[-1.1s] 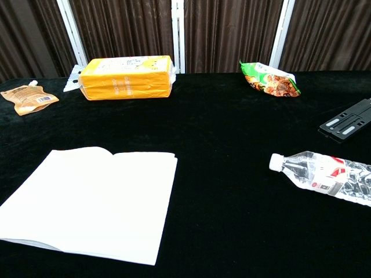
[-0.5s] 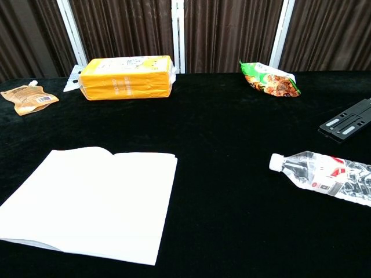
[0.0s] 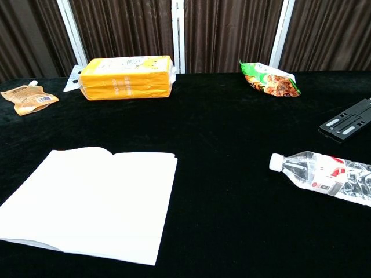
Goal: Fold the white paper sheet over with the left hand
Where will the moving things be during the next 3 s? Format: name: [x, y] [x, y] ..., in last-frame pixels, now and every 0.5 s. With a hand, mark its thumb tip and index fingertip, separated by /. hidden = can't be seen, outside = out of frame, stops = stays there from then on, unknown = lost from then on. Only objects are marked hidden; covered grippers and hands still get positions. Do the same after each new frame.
white paper notebook: [93, 203] [93, 203] [93, 203] [95, 197] [102, 190] [113, 183] [121, 194]
left robot hand: outside [0, 229]/[21, 152] [4, 245]/[46, 164] [12, 227]/[50, 160] [31, 198]/[61, 142] [55, 174]/[84, 117] [37, 177]/[67, 113]

